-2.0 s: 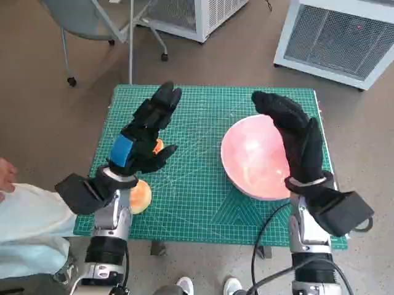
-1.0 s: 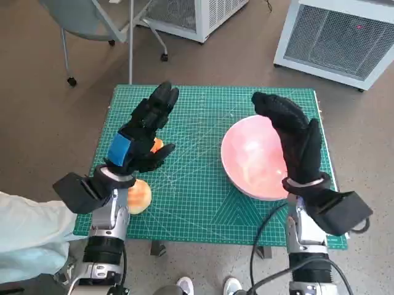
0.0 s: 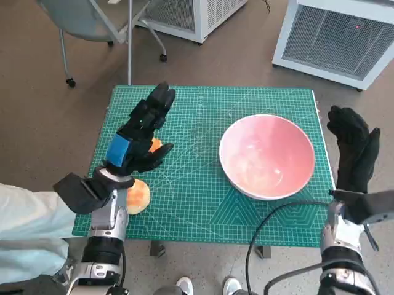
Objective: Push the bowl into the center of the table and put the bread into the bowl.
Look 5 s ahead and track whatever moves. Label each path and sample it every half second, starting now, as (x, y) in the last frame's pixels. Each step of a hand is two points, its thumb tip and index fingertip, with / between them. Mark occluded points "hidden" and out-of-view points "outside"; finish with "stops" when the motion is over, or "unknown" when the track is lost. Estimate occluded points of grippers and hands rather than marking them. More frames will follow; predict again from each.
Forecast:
pink bowl: (268, 157) (268, 157) (260, 156) (243, 154) (224, 153) (214, 152) stops
left robot hand: (172, 144)/(174, 90) (173, 145)/(174, 90) (172, 145)/(173, 90) (167, 145)/(167, 90) (161, 148)/(158, 92) (159, 148)/(156, 92) (160, 149)/(157, 93) (164, 151)/(163, 94) (172, 152)/(176, 92) (174, 151)/(181, 89) (166, 149)/(170, 88)
right robot hand: (377, 129)/(333, 108) (361, 127)/(326, 113) (344, 119)/(315, 109) (326, 108)/(296, 100) (303, 99)/(274, 93) (290, 93)/(260, 89) (300, 88)/(263, 76) (306, 94)/(261, 76) (306, 119)/(253, 94) (304, 125)/(249, 98) (301, 125)/(247, 97)

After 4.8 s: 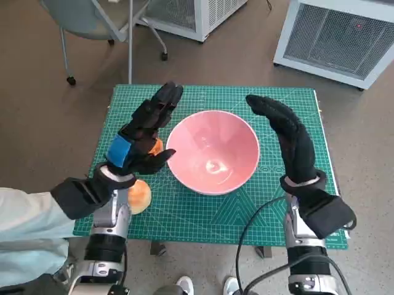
rectangular ridged bread: (141, 149) (141, 149) (141, 149) (141, 149) (141, 149) (140, 138) (139, 126) (160, 130) (186, 137) (210, 147) (216, 143)
left robot hand: (175, 151)/(182, 87) (152, 145)/(153, 89) (140, 149)/(141, 102) (137, 158)/(139, 117) (142, 160)/(148, 130) (135, 150)/(147, 120) (129, 140)/(147, 110) (148, 142)/(169, 112) (173, 146)/(196, 118) (196, 153)/(221, 127) (197, 160)/(227, 126)
right robot hand: (302, 125)/(247, 98) (300, 124)/(246, 97) (297, 121)/(242, 93) (294, 120)/(239, 92) (295, 120)/(240, 92) (296, 121)/(240, 94) (297, 122)/(240, 95) (297, 123)/(240, 96) (296, 124)/(239, 98) (297, 126)/(240, 100) (300, 127)/(243, 100)

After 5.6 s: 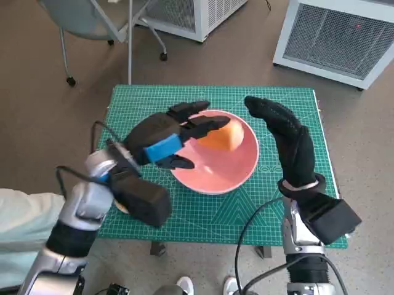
rectangular ridged bread: (220, 134) (219, 160) (222, 159) (224, 154) (223, 154) (222, 158) (220, 162) stops
round bread bun: (133, 196) (133, 196) (133, 196) (133, 196) (133, 196) (133, 196) (134, 192) (132, 181) (139, 149) (181, 130) (204, 137)
left robot hand: (193, 166)/(230, 119) (159, 172)/(191, 119) (126, 189)/(155, 136) (115, 205)/(145, 154) (119, 214)/(148, 168) (126, 213)/(155, 175) (131, 206)/(158, 178) (132, 197)/(153, 172) (141, 167)/(159, 139) (180, 148)/(202, 120) (202, 153)/(225, 128)
right robot hand: (305, 127)/(246, 100) (303, 128)/(245, 101) (300, 126)/(241, 100) (295, 126)/(238, 102) (292, 124)/(236, 102) (294, 124)/(237, 101) (294, 124)/(237, 101) (296, 124)/(238, 100) (299, 124)/(241, 100) (304, 123)/(245, 100) (313, 126)/(251, 100)

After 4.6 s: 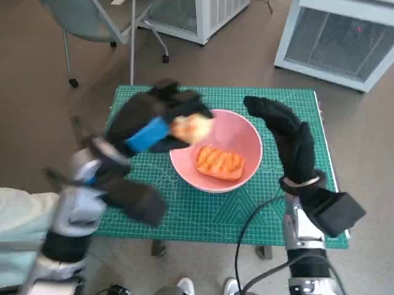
round bread bun: (191, 127) (208, 139) (215, 145) (215, 144) (214, 140) stops
left robot hand: (189, 145)/(212, 117) (206, 156)/(229, 131) (212, 161)/(239, 131) (208, 157)/(233, 114) (203, 147)/(218, 92) (195, 133)/(195, 69) (190, 132)/(196, 74) (186, 125)/(190, 69) (186, 120)/(191, 64) (188, 116)/(195, 59) (189, 111)/(198, 54)
right robot hand: (305, 123)/(246, 100) (315, 127)/(252, 100) (322, 130)/(258, 101) (325, 129)/(260, 100) (327, 128)/(262, 99) (331, 124)/(263, 93) (335, 112)/(264, 82) (334, 104)/(262, 75) (335, 101)/(263, 72) (336, 100)/(265, 70) (337, 99)/(268, 69)

